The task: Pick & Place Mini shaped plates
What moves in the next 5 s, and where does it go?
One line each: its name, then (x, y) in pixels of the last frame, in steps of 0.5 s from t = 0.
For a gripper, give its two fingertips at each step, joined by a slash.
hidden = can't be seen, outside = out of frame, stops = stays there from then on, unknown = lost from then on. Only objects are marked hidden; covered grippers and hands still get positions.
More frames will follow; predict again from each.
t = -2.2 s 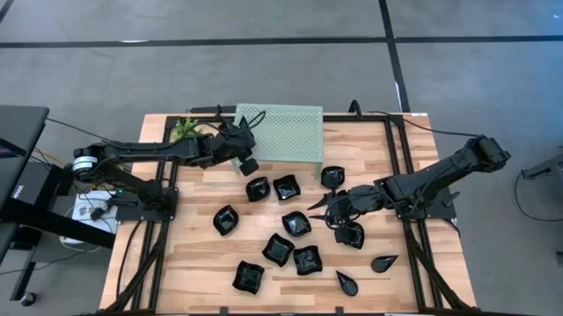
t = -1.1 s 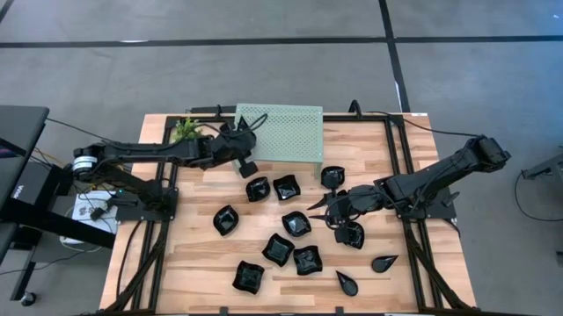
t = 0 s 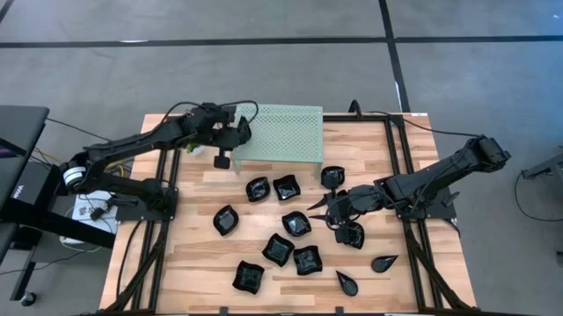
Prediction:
black teardrop dish: (347, 284) (347, 284) (347, 284) (347, 284) (347, 284) (347, 284) (347, 284) (347, 284) (347, 284) hidden (317, 243)
robot's left gripper: (245, 142)/(245, 142) (243, 136)/(243, 138) (264, 160)/(263, 164) (265, 195)/(264, 198) (265, 191)/(265, 195) (266, 191)/(265, 195) (266, 191)/(265, 195) (266, 191)/(265, 195) (266, 191)/(265, 194) (271, 209)/(269, 212) (268, 220)/(267, 224)
robot's right gripper: (309, 217)/(307, 211) (309, 217)/(307, 211) (308, 217)/(307, 210) (316, 235)/(314, 228) (340, 284)/(338, 277) (367, 291)/(366, 285) (358, 293)/(357, 287) (355, 298)/(352, 292) (354, 297)/(352, 292) (339, 286)/(339, 285) (320, 256)/(320, 256)

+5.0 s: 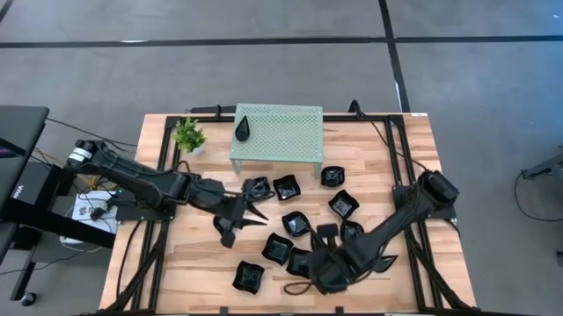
black teardrop dish: (317, 243) (290, 201) (282, 201) (274, 201) (273, 201) (273, 201) (271, 202) (270, 204) (267, 192) (264, 180) (261, 168)
robot's left gripper: (268, 220)/(267, 224) (266, 214)/(265, 218) (277, 213)/(275, 221) (280, 209)/(279, 214) (278, 209)/(277, 214) (277, 210)/(277, 213) (276, 214)/(276, 214) (275, 215)/(275, 216) (252, 171)/(252, 171) (248, 167)/(247, 167) (260, 181)/(260, 181)
robot's right gripper: (320, 256)/(320, 256) (292, 211)/(292, 211) (282, 214)/(282, 214) (279, 214)/(278, 214) (279, 213)/(279, 213) (279, 213)/(279, 212) (277, 215)/(276, 211) (290, 222)/(286, 214) (333, 228)/(330, 219) (319, 223)/(317, 215) (310, 198)/(309, 190)

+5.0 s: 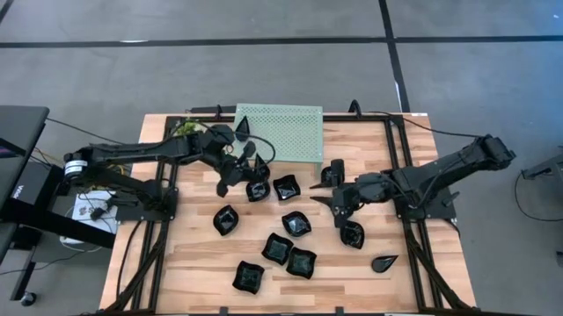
black teardrop dish: (261, 168) (256, 155) (250, 143) (245, 132) stops
robot's left gripper: (260, 181)/(260, 181) (270, 160)/(270, 160) (265, 152)/(265, 152) (244, 142)/(244, 142) (246, 140)/(246, 140) (246, 137)/(245, 137) (244, 138)/(244, 139) (245, 139)/(245, 139) (247, 131)/(246, 135) (257, 142)/(256, 147) (268, 202)/(266, 205)

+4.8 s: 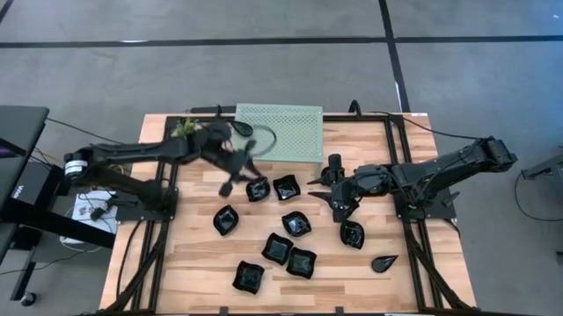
black teardrop dish: (384, 263) (384, 263) (384, 263) (384, 263) (384, 263) (384, 263) hidden hidden (299, 233) (296, 232) (293, 231)
robot's left gripper: (265, 180)/(263, 184) (271, 206)/(269, 210) (272, 200)/(270, 205) (272, 200)/(271, 205) (273, 200)/(271, 205) (273, 200)/(271, 205) (273, 200)/(271, 205) (266, 227)/(262, 230) (283, 238)/(280, 242) stops
robot's right gripper: (308, 193)/(307, 185) (309, 206)/(309, 199) (324, 233)/(325, 227) (365, 270)/(370, 266) (372, 274)/(377, 271) (375, 274)/(377, 272) (368, 278)/(368, 278) (331, 264)/(331, 264) (312, 246)/(312, 246) (300, 242)/(300, 242) (295, 240)/(295, 240)

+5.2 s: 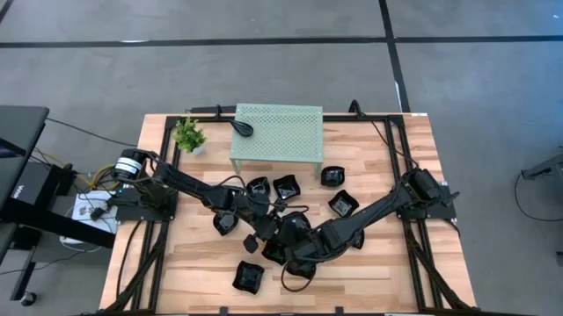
black teardrop dish: (291, 231) (290, 231) (289, 231) (285, 226) (266, 197) (245, 140) (245, 125) stops
robot's left gripper: (287, 236)/(283, 241) (284, 239)/(284, 240) (284, 239)/(283, 240) (283, 239)/(283, 239) (270, 204)/(270, 205) (249, 142)/(249, 142) (251, 129)/(251, 130) (247, 132)/(247, 132) stops
robot's right gripper: (294, 238)/(294, 238) (294, 237)/(294, 237) (292, 241)/(289, 239) (298, 234)/(295, 231) (325, 220)/(324, 214) (312, 204)/(311, 199) (310, 194)/(310, 189) stops

